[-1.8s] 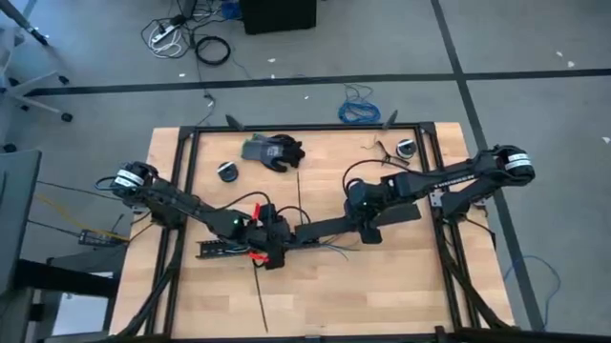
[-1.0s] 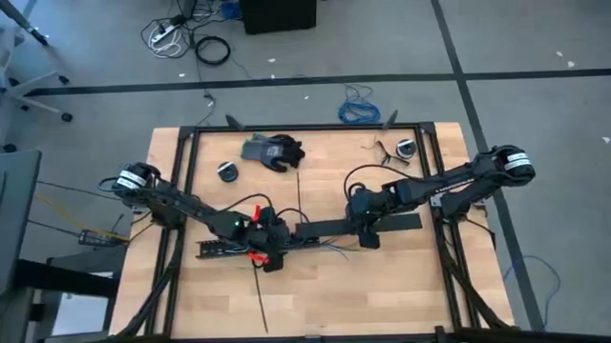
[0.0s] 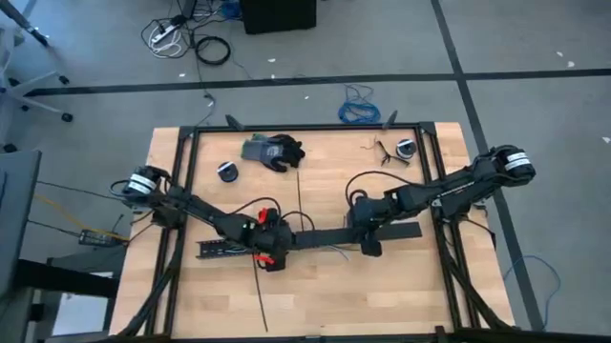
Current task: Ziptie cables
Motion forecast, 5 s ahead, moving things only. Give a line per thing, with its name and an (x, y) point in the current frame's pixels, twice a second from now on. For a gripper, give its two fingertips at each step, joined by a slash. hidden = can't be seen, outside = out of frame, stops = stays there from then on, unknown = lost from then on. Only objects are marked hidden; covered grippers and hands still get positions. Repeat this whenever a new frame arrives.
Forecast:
right gripper: (360, 228)/(362, 243) (361, 229)/(363, 244) (359, 227)/(361, 242) (360, 229)/(362, 244) (360, 229)/(363, 245) (360, 227)/(362, 243) (359, 225)/(362, 241) (352, 222)/(356, 240) (341, 219)/(347, 241) (324, 221)/(329, 244) (318, 224)/(322, 246)

